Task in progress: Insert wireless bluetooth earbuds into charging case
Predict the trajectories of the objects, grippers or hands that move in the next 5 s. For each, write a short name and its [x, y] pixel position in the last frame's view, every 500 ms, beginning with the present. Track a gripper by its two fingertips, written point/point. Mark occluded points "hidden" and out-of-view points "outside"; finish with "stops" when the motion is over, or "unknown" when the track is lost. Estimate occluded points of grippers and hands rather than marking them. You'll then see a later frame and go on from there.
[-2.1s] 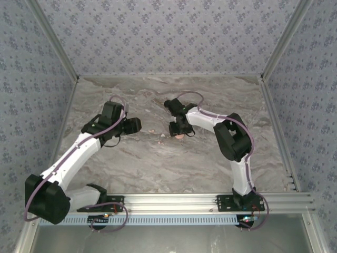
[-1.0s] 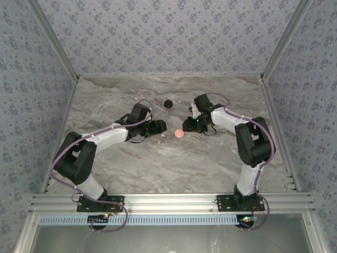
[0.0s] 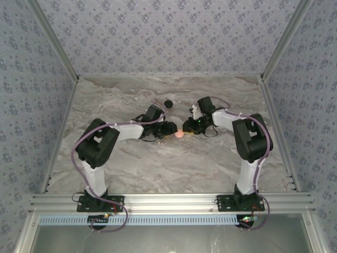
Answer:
pink round charging case: [179, 133] [179, 133] [179, 133] [180, 133] [179, 131] [174, 113] [174, 116] [175, 118] [175, 120] [175, 116] [175, 113]
robot's left gripper: [171, 133]/[178, 130] [174, 134]/[179, 131] [176, 134]/[181, 131] [178, 133]/[181, 131] [177, 131]/[180, 129] [172, 112]/[174, 111] [171, 115]/[173, 116] [173, 118]/[175, 119] [173, 118]/[174, 119] [172, 118]/[175, 119] [168, 110]/[173, 112]
robot's right gripper: [183, 131]/[186, 132] [182, 131]/[184, 132] [182, 131]/[184, 131] [182, 130]/[184, 131] [185, 125]/[190, 127] [188, 117]/[193, 117] [183, 117]/[187, 116] [177, 116]/[180, 114] [176, 119]/[178, 117] [176, 118]/[177, 118] [179, 110]/[180, 109]

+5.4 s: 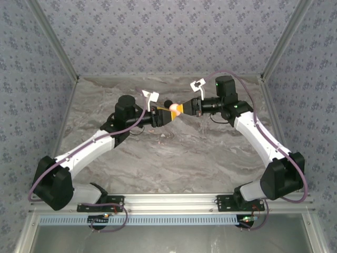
pink round charging case: [175, 110] [174, 110] [174, 110] [174, 110] [174, 112] [174, 113] [174, 114] [175, 116] [175, 117] stops
robot's left gripper: [171, 112]/[176, 114] [172, 111]/[176, 113] [174, 112]/[175, 113] [173, 111]/[174, 113] [173, 113]/[174, 116] [174, 114]/[175, 116] [173, 115]/[175, 118] [175, 118]/[176, 121] [175, 120]/[176, 122] stops
robot's right gripper: [178, 108]/[179, 107] [176, 108]/[177, 108] [176, 110]/[178, 108] [180, 113]/[185, 110] [178, 117]/[184, 112] [178, 116]/[184, 112] [179, 115]/[185, 111] [178, 115]/[185, 111] [176, 118]/[182, 113] [175, 120]/[182, 115] [175, 120]/[181, 115]

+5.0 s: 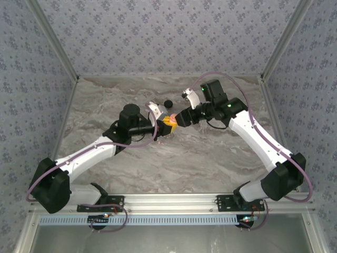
pink round charging case: [174, 119] hidden [175, 118] [166, 115] [157, 114] stops
robot's left gripper: [175, 122]/[176, 124] [176, 124]/[177, 126] [174, 121]/[176, 123] [166, 118]/[168, 120] [156, 117]/[158, 120] stops
robot's right gripper: [175, 120]/[181, 115] [170, 123]/[177, 117] [179, 112]/[188, 107] [185, 115]/[194, 114] [169, 129]/[175, 128] [160, 139]/[165, 137] [159, 142]/[164, 140] [159, 144]/[163, 141] [162, 143]/[164, 142] [177, 136]/[179, 135] [180, 135]/[184, 134]

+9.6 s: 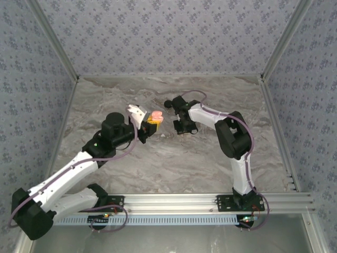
pink round charging case: [157, 116] [159, 120] [162, 121] [166, 121] [169, 120] [171, 120] [171, 121] [171, 120] stops
robot's left gripper: [156, 119]/[158, 121] [158, 124]/[160, 125] [162, 124]/[164, 125] [166, 125]/[168, 126] [169, 122]/[171, 124] stops
robot's right gripper: [181, 132]/[184, 132] [188, 130]/[191, 130] [189, 124]/[192, 124] [184, 116]/[187, 115] [176, 116]/[178, 115] [173, 116]/[176, 114] [173, 116]/[175, 115] [172, 115]/[175, 114] [171, 116]/[174, 115] stops

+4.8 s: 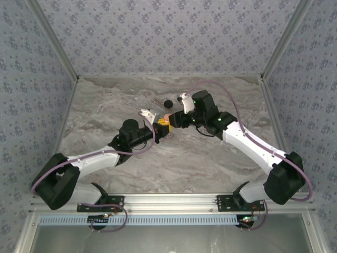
pink round charging case: [168, 119] [165, 120] [157, 118] [148, 117] [143, 117] [142, 117] [142, 117] [142, 117] [144, 118] [146, 120] [146, 120]
small pink earbud: hidden hidden [160, 119] [151, 117] [145, 117] [144, 117] [144, 117] [145, 117] [146, 118] stops
robot's left gripper: [170, 122]/[172, 123] [167, 123]/[169, 125] [157, 122]/[160, 124] [146, 119]/[149, 121] [141, 120]/[144, 122] [140, 121]/[143, 122] [140, 121]/[143, 122] [141, 121]/[143, 122] [143, 122]/[145, 123] stops
robot's right gripper: [169, 118]/[175, 116] [173, 116]/[181, 113] [176, 118]/[184, 115] [165, 124]/[172, 122] [154, 129]/[159, 127] [151, 130]/[156, 128] [150, 130]/[155, 129] [153, 130]/[155, 129] [165, 133]/[168, 133] [175, 140]/[178, 139] [179, 141]/[181, 140]

